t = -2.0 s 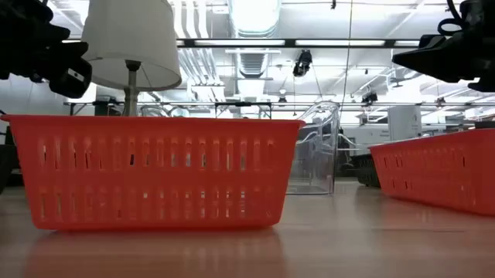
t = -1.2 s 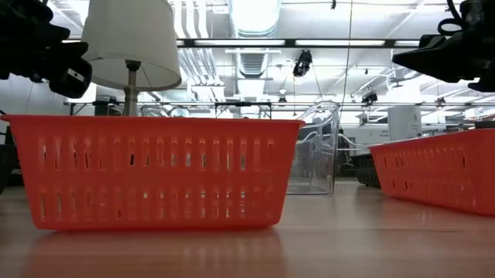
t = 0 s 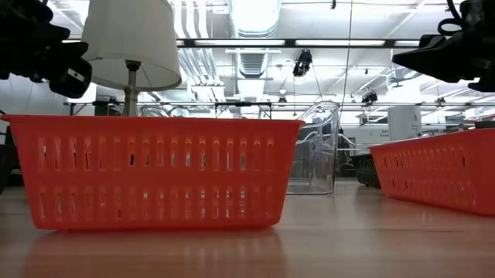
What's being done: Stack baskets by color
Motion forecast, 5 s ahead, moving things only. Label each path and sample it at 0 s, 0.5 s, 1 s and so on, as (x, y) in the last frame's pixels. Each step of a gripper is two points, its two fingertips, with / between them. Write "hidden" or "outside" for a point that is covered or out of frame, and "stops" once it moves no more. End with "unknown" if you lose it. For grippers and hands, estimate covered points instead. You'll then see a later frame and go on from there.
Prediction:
robot's left gripper: (82, 58)/(67, 50) (82, 59)/(67, 50) (82, 58)/(67, 49) (82, 58)/(67, 49) outside outside outside outside outside outside outside
robot's right gripper: (395, 69)/(395, 69) (395, 69)/(395, 69) (395, 69)/(395, 69) (395, 69)/(395, 69) (395, 68)/(395, 68) (394, 59)/(394, 59) (390, 20)/(390, 20) (366, 4)/(366, 4) outside (291, 9)/(291, 9) (260, 15)/(260, 23)

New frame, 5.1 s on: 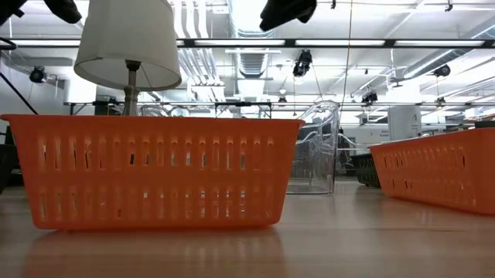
clear plastic bin: (238, 153) (238, 153) (238, 153) (237, 153) (236, 150) (236, 145) (245, 103) (257, 77) (262, 85) (266, 103) (265, 113)
robot's right gripper: (255, 17)/(256, 28) (228, 72)/(231, 80) (224, 139)/(226, 140) (223, 143)/(223, 143) (220, 142)/(220, 142) (224, 133)/(224, 133) (240, 74)/(240, 74) (252, 41)/(252, 41) (262, 77)/(262, 77) (261, 98)/(261, 98) (258, 105)/(258, 105)

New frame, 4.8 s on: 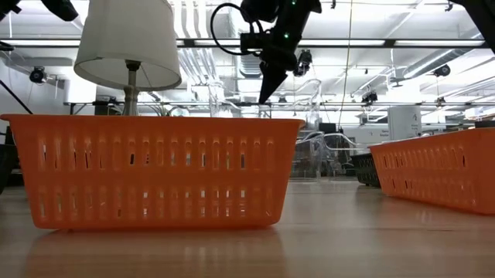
clear plastic bin: (265, 111) (265, 117) (263, 116) (264, 126) (263, 133) (261, 134) (263, 138) (264, 144) (263, 149) stops
robot's right gripper: (259, 103)/(259, 103) (259, 108)/(259, 108) (258, 108)/(258, 108) (259, 119)/(259, 119) (257, 127)/(257, 127) (253, 126)/(253, 126) (255, 127)/(255, 127) (260, 140)/(260, 140) (257, 142)/(257, 142) (252, 131)/(253, 130) (255, 60)/(255, 63)

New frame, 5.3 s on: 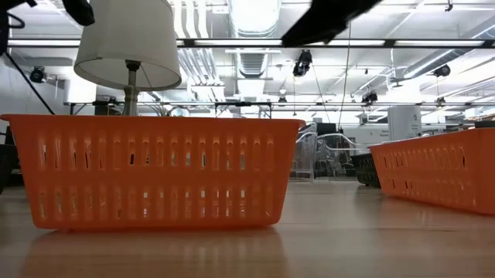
robot's left gripper: outside outside outside (313, 21)/(318, 15) (368, 84)/(375, 81) (391, 121)/(400, 120) (392, 144)/(408, 145) (391, 149)/(407, 151) (378, 91)/(389, 91) (395, 99)/(404, 101) (403, 138)/(411, 141)
robot's right gripper: (281, 39)/(282, 42) (317, 52)/(317, 54) (337, 32)/(336, 34) outside outside outside outside outside outside outside outside

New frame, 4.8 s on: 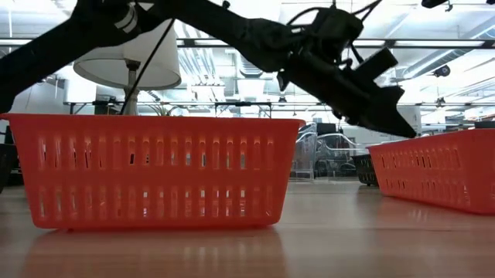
black plastic basket: (400, 170) (400, 170) (397, 149) (394, 124) (327, 103) (218, 86) (156, 85) (126, 94) (96, 103) hidden hidden
robot's left gripper: (403, 129)/(411, 132) (398, 148)/(408, 152) (400, 158)/(404, 159) (390, 132)/(390, 132) (325, 69)/(325, 69) (167, 68)/(167, 68) (113, 80)/(113, 80) (119, 76)/(119, 76) (69, 69)/(69, 69) (65, 95)/(65, 95) (62, 114)/(54, 116)

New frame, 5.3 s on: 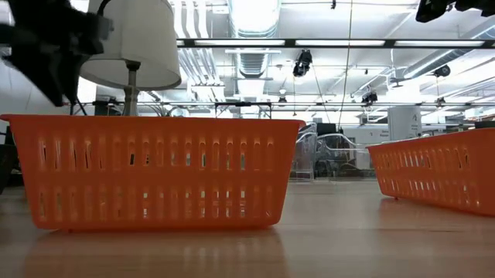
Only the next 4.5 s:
orange plastic basket: (452, 171) (452, 171) (452, 171) (452, 171) (452, 171) (452, 171) (452, 171) (445, 169) (409, 161) (306, 62)
robot's left gripper: (75, 104)/(63, 106) (164, 49)/(159, 40) (194, 75)/(189, 69) (195, 92)/(188, 90) (200, 59)/(197, 62) (194, 46)/(190, 48) (177, 36)/(172, 37) (164, 45)/(159, 46) (161, 48)/(155, 49) (155, 45)/(151, 46)
robot's right gripper: outside outside outside (365, 7)/(361, 12) (383, 22)/(379, 28) (427, 48)/(429, 57) (398, 96)/(414, 108) (413, 159)/(423, 160) (393, 148)/(393, 148) (304, 28)/(304, 28)

